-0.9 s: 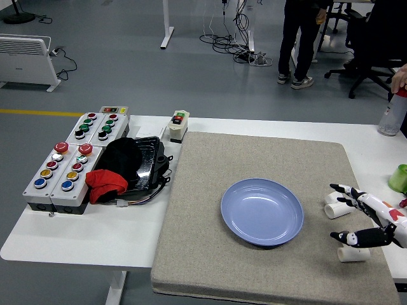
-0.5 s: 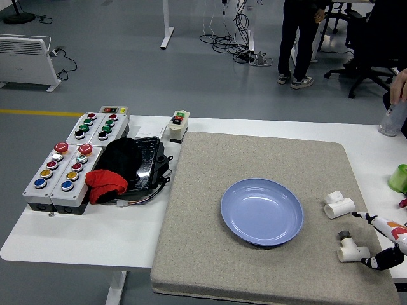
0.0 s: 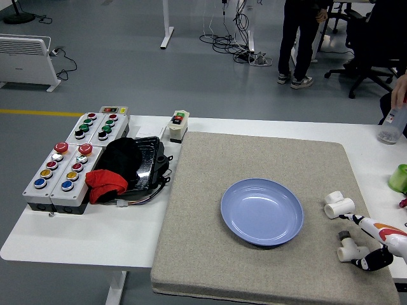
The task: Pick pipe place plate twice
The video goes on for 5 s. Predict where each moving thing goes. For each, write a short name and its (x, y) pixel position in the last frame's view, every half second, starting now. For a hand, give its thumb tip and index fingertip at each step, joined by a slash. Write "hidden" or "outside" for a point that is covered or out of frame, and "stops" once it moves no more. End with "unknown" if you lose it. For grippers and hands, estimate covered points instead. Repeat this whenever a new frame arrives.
white tee pipe fitting with metal end: (352, 250) (350, 246) (338, 230) (297, 211) (272, 213) (271, 220) stops
white plastic tee pipe fitting: (338, 205) (338, 205) (338, 205) (338, 205) hidden (338, 205) (338, 205) (338, 205) (339, 205) (315, 186) (274, 174)
clear plastic bottle: (395, 121) (395, 119) (392, 114) stops
robot hand: (352, 261)/(339, 216) (346, 257)/(333, 229) (334, 241)/(322, 219) (294, 223)/(281, 204) (272, 225)/(255, 195) (290, 221)/(275, 176) (322, 213)/(313, 168) (330, 217)/(321, 177) (334, 218)/(324, 192) (312, 198)/(300, 175) (272, 186)/(259, 163)
human hand on the left: (405, 103)/(397, 109) (399, 110)/(389, 110) (396, 106)/(385, 106) (394, 102)/(384, 103) (396, 103)/(389, 104) outside (404, 105)/(396, 94) (402, 106)/(392, 95) (401, 106)/(390, 94) stops
human hand on the right: outside (394, 60)/(383, 79) (389, 62)/(379, 77) (390, 60)/(380, 74) (398, 61)/(381, 75) (404, 68)/(384, 80) (391, 57)/(380, 78) (386, 55)/(380, 75) (396, 60)/(385, 73) (390, 61)/(384, 73) (386, 62)/(384, 73)

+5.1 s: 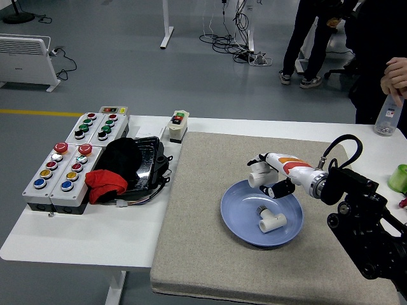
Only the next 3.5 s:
white plastic tee pipe fitting: (263, 175) (253, 193) stops
robot hand: (260, 187)/(247, 164) (256, 201)/(240, 172) (277, 180)/(266, 137) outside outside outside outside outside
human hand on the left: (401, 106)/(387, 93) (401, 107)/(387, 95) (401, 108)/(389, 95) (401, 107)/(388, 95) (400, 108)/(386, 95) (399, 110)/(387, 97) (399, 112)/(387, 101) (399, 114)/(391, 114)
human hand on the right: (387, 63)/(385, 72) (388, 67)/(386, 77) (391, 67)/(388, 79) (390, 68)/(387, 79) (387, 68)/(385, 79) (388, 71)/(384, 82) (398, 80)/(387, 91) (403, 86)/(393, 95)

